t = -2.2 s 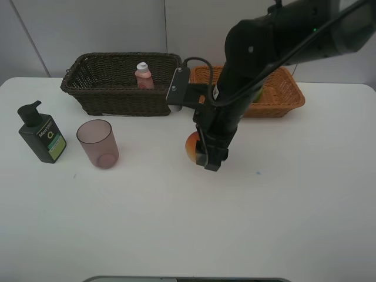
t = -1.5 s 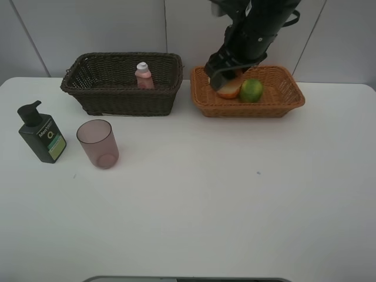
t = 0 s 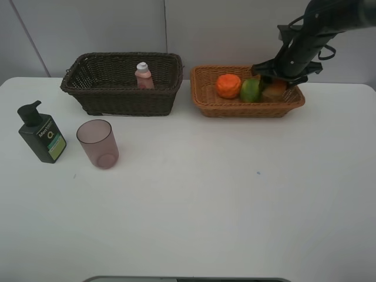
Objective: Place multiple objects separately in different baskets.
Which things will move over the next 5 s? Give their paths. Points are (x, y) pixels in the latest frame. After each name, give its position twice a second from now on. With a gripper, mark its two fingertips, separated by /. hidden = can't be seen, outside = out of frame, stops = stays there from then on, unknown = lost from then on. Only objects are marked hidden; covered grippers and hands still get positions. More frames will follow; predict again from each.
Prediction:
right gripper: (262, 89)/(288, 88) (258, 83)/(295, 81) (271, 86)/(313, 85) (301, 87)/(353, 84) outside outside outside outside outside outside outside

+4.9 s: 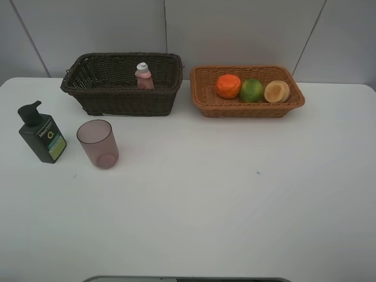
left gripper: outside outside outside outside outside (35, 110)/(79, 118) (57, 120)/(98, 131) (87, 132)/(123, 149) (95, 139)/(128, 156) (100, 147)/(130, 164) (106, 151)/(126, 163)

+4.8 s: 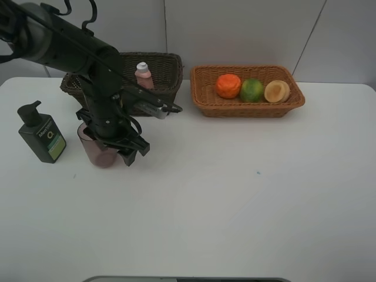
translucent pink cup: (98, 143) (102, 142) (102, 134) (102, 98) (93, 63) (89, 59) (101, 72) (110, 76) (114, 77) (117, 77) (117, 77)
left gripper: (103, 150)/(129, 165) (110, 153)/(121, 161) (113, 148)/(119, 152) (116, 110)/(123, 114) (109, 72)/(116, 74) (101, 66)/(108, 67) (109, 78)/(117, 78) (106, 81)/(129, 81) (88, 67)/(123, 68) (69, 44)/(107, 47) (34, 70)/(77, 70)

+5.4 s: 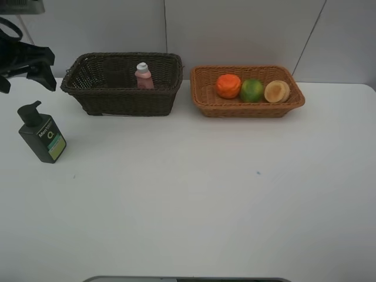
dark green pump bottle: (42, 134) (42, 134) (42, 134) (44, 134) (44, 134) (38, 115) (29, 61) (38, 37) (59, 53) (75, 64) (85, 75)
left gripper: (6, 93)/(53, 90) (16, 110)/(60, 109) (25, 127)/(67, 127) (34, 129)/(61, 131) (36, 129)/(58, 130) (30, 108)/(53, 110) (18, 53)/(42, 53) (26, 28)/(49, 27) (48, 47)/(70, 46) (66, 60)/(86, 58) (70, 68)/(92, 67)

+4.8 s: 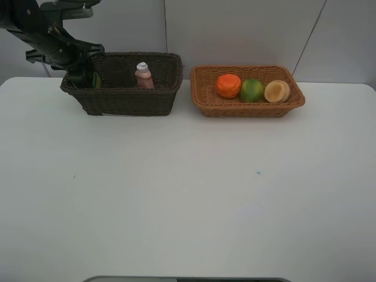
dark green pump bottle: (83, 75) (88, 75) (92, 76) stops
left gripper: (73, 72)/(93, 70) (64, 60)/(90, 58) (54, 49)/(88, 46) (24, 31)/(65, 29) outside outside outside outside outside outside outside

